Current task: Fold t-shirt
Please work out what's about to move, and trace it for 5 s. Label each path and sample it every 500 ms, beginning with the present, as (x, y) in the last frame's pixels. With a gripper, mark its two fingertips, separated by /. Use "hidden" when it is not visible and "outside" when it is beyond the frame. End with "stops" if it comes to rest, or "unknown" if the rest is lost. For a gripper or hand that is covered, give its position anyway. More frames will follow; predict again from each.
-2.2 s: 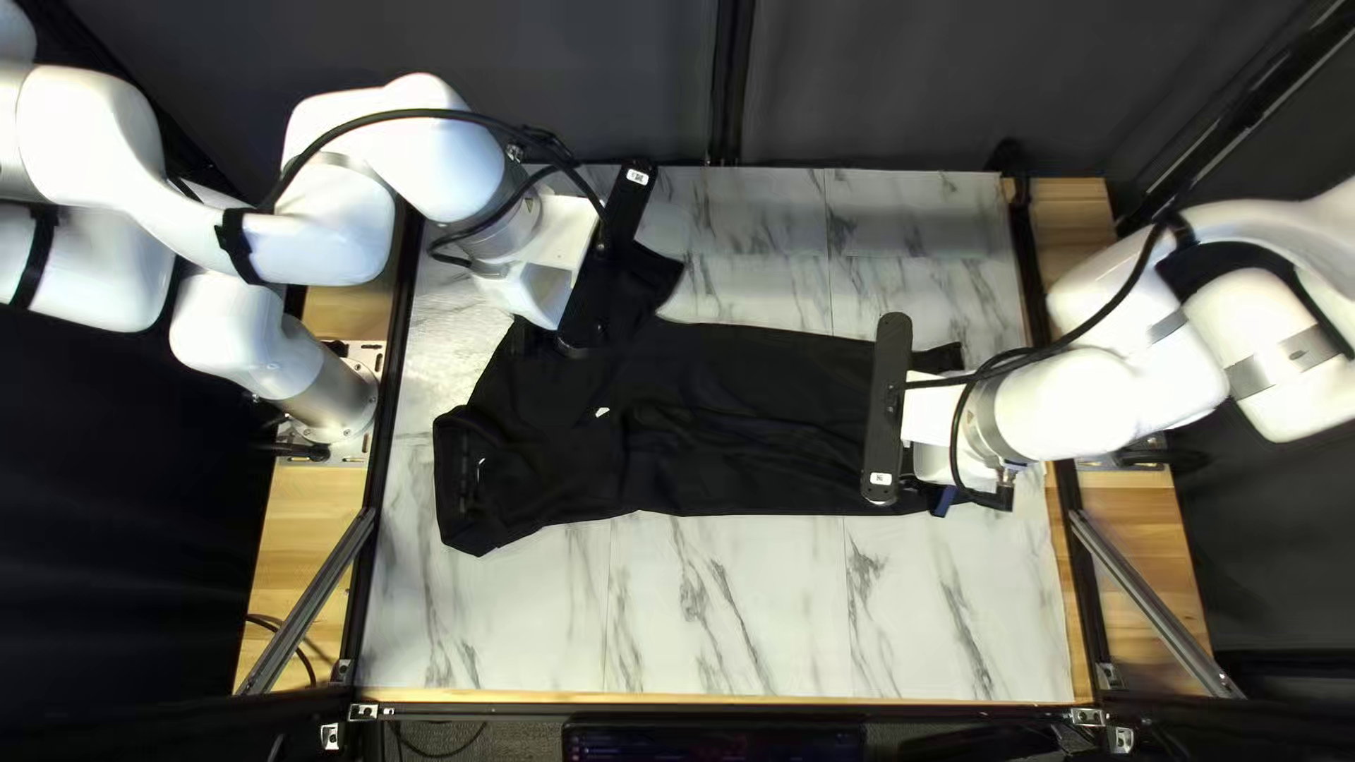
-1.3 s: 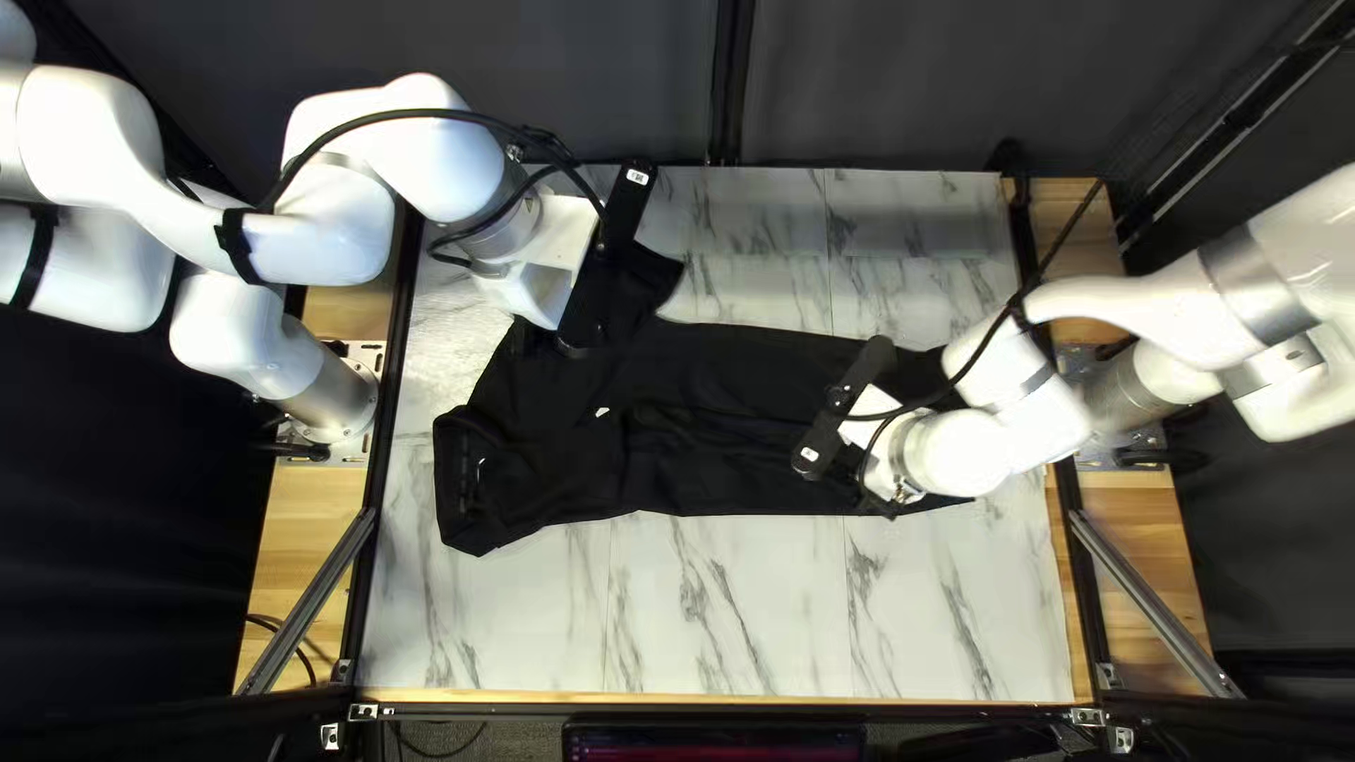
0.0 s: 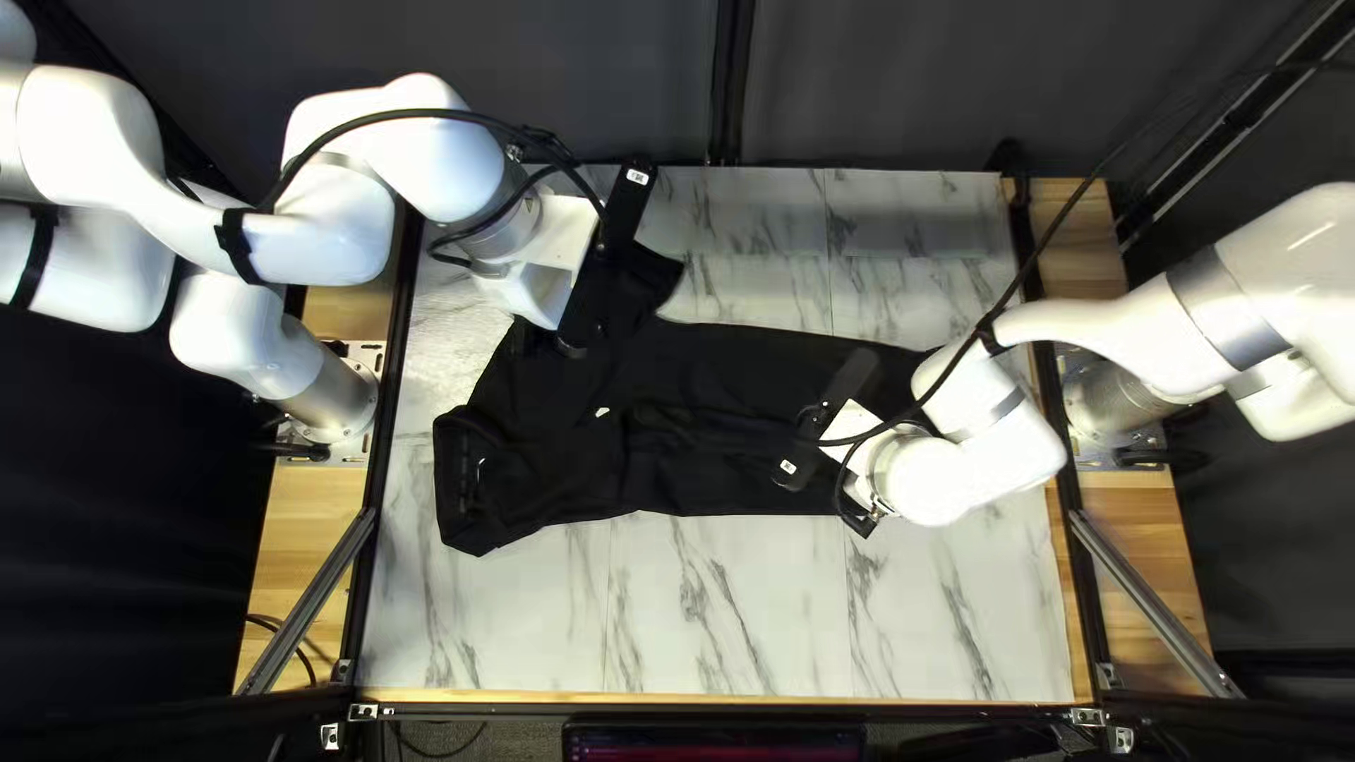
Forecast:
black polo t-shirt: (690, 415) (691, 416) (695, 419) (700, 427) (704, 434) (712, 434) (723, 430) stops
right gripper: (864, 474)/(872, 464) (874, 488)/(882, 477) (893, 522)/(901, 511) (910, 569)/(918, 559) (899, 604)/(908, 593) (921, 592)/(929, 581) (978, 559)/(985, 548) (1008, 537)/(1014, 526) (983, 528)/(989, 517) (947, 516)/(952, 504) (942, 509)/(945, 497)

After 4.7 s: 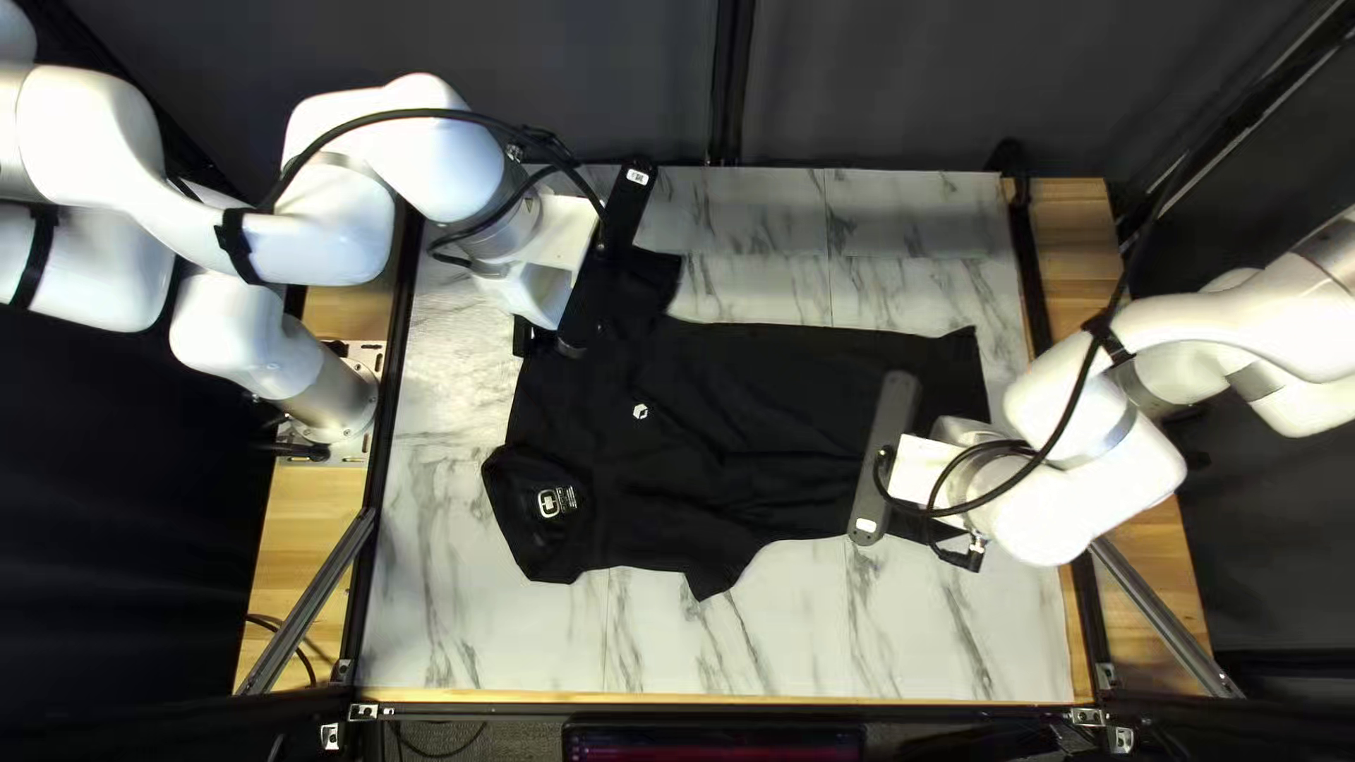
left gripper: (525, 353)/(559, 294) (525, 353)/(559, 294) (525, 353)/(559, 294) (525, 353)/(559, 294) (525, 353)/(559, 294) (525, 353)/(559, 294) (525, 353)/(559, 294) (525, 353)/(559, 294) (530, 356)/(563, 297) (537, 362)/(571, 302) (548, 389)/(581, 329)
right gripper: (936, 519)/(940, 506) (946, 504)/(948, 492) (957, 489)/(961, 476) (973, 512)/(977, 500) (969, 534)/(973, 521) (963, 516)/(967, 504) (1015, 485)/(1021, 457) (1104, 470)/(1112, 414) (1152, 464)/(1161, 395) (1168, 464)/(1176, 394) (1181, 464)/(1190, 394)

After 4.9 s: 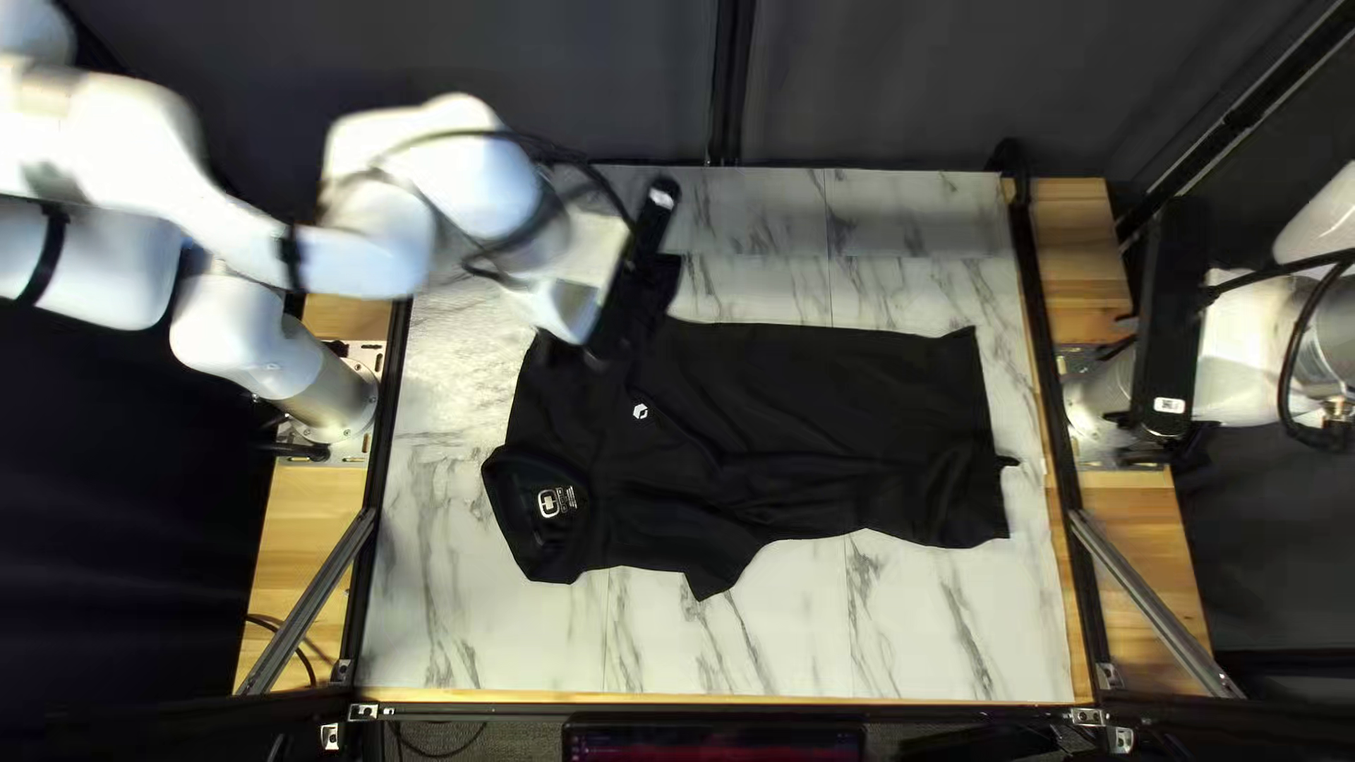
left gripper: (544, 366)/(578, 307) (569, 506)/(594, 446) (593, 555)/(610, 497) (608, 539)/(614, 517) (621, 569)/(625, 556) (637, 617)/(640, 604) (634, 645)/(636, 632) (593, 648)/(593, 635) (582, 599)/(582, 586) (566, 569)/(564, 557) (550, 540)/(546, 527)

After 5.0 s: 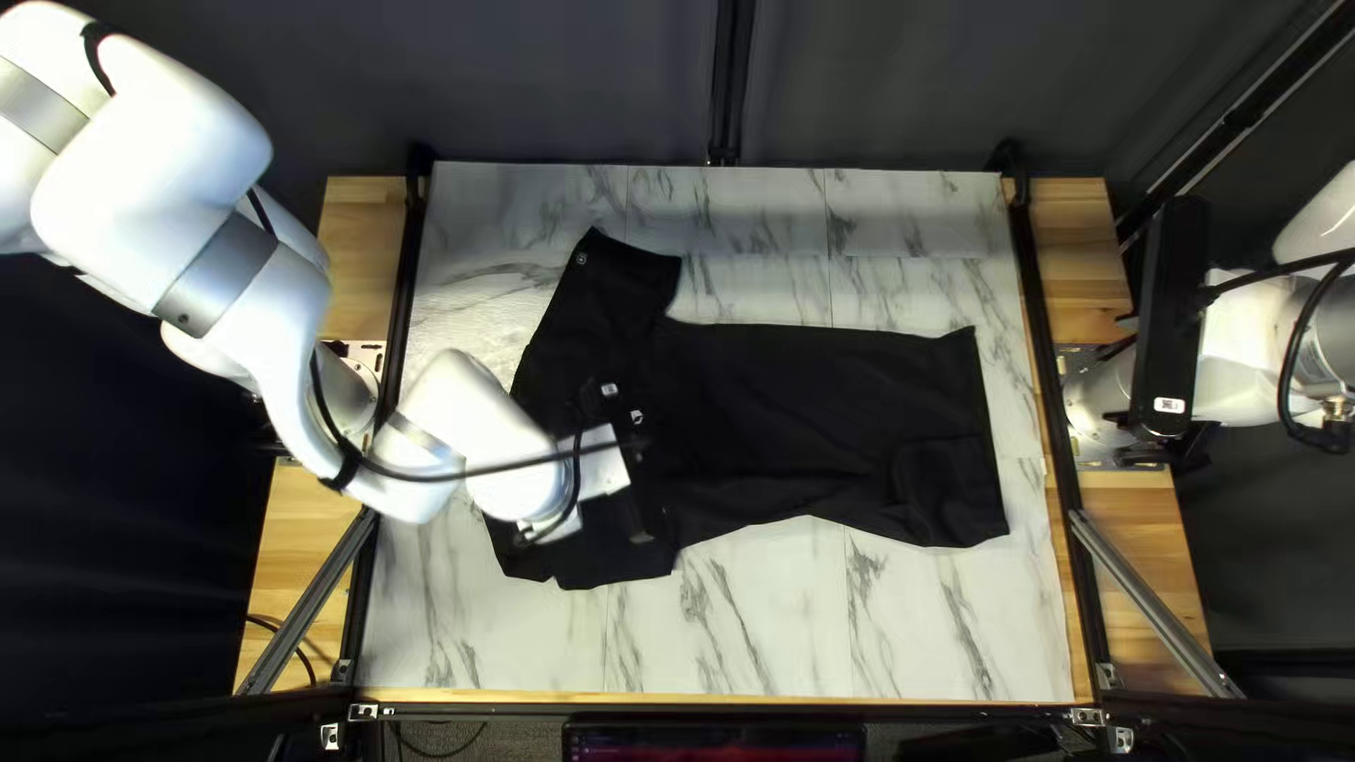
left gripper: (550, 540)/(546, 527) (571, 623)/(569, 611) (581, 660)/(579, 647) (564, 661)/(562, 648) (553, 584)/(551, 571) (542, 554)/(537, 537) (573, 570)/(564, 532) (604, 586)/(592, 527) (637, 575)/(629, 533) (670, 564)/(667, 540) (690, 542)/(690, 529)

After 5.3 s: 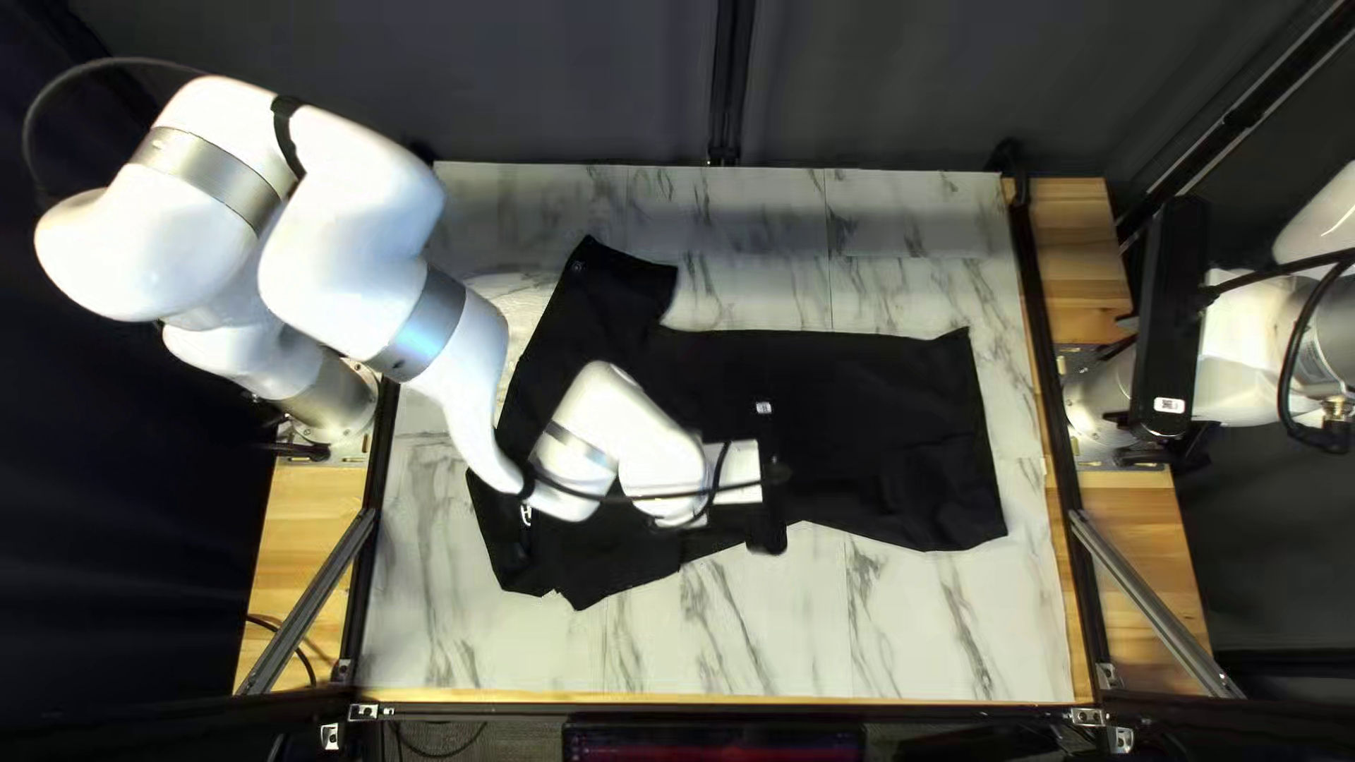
left gripper: (690, 519)/(690, 506) (686, 496)/(682, 483) (724, 516)/(714, 459) (762, 502)/(753, 457) (800, 488)/(793, 456) (808, 462)/(804, 448) (796, 466)/(785, 432) (738, 496)/(722, 439) (606, 546)/(600, 486) (525, 608)/(526, 546) (505, 645)/(505, 587)

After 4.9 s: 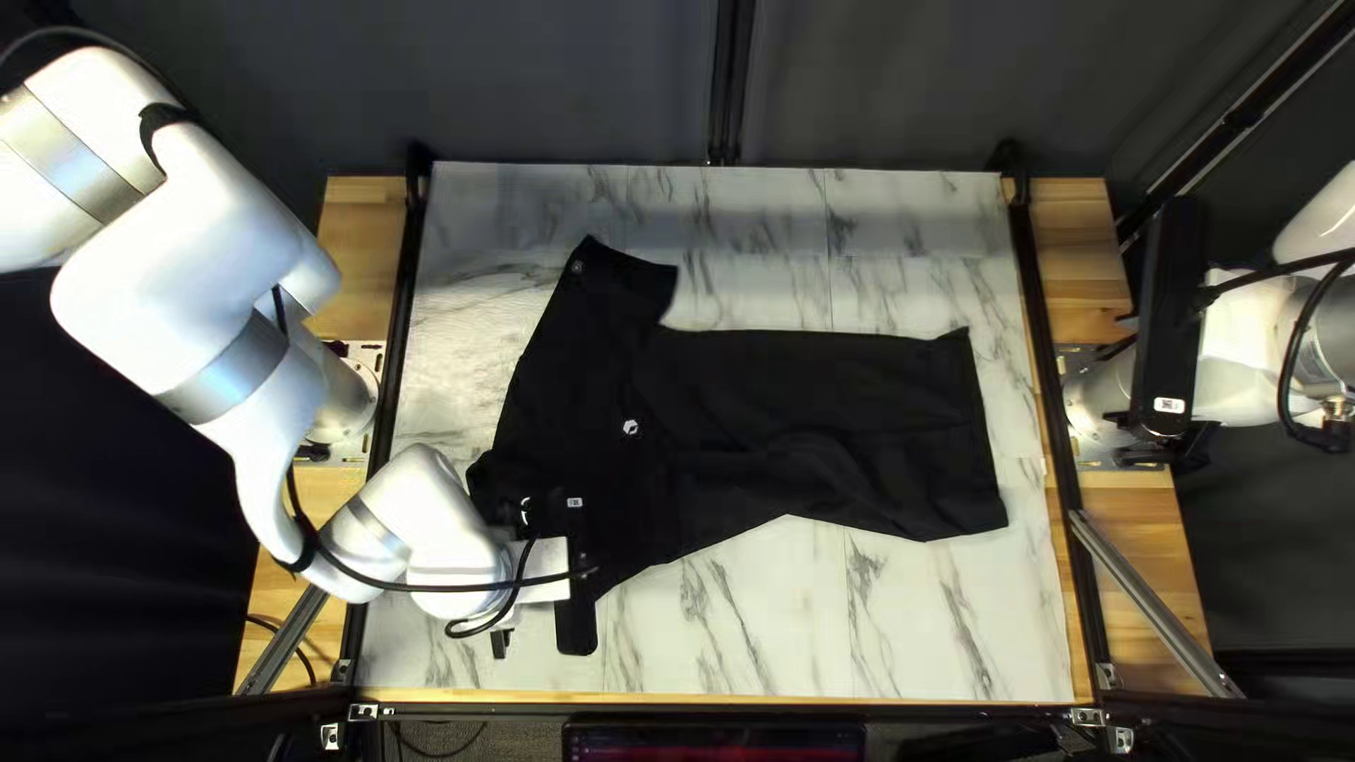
black polo t-shirt: (714, 425) (714, 425) (709, 425) (683, 420) (669, 417) stops
left gripper: (502, 654)/(504, 591) (514, 617)/(510, 576) (498, 567)/(495, 555) (461, 526)/(457, 506) (454, 528)/(445, 478) (476, 498)/(466, 438) (447, 390)/(448, 326) (402, 338)/(407, 272) (357, 286)/(367, 218) stops
right gripper: (1181, 464)/(1190, 394) (1181, 464)/(1190, 394) (1181, 464)/(1190, 394) (1181, 464)/(1190, 394) (1181, 464)/(1190, 394) (1181, 464)/(1190, 394) (1181, 464)/(1190, 394) (1181, 464)/(1190, 394) (1181, 464)/(1190, 394) (1088, 449)/(1092, 381) (994, 489)/(987, 424)

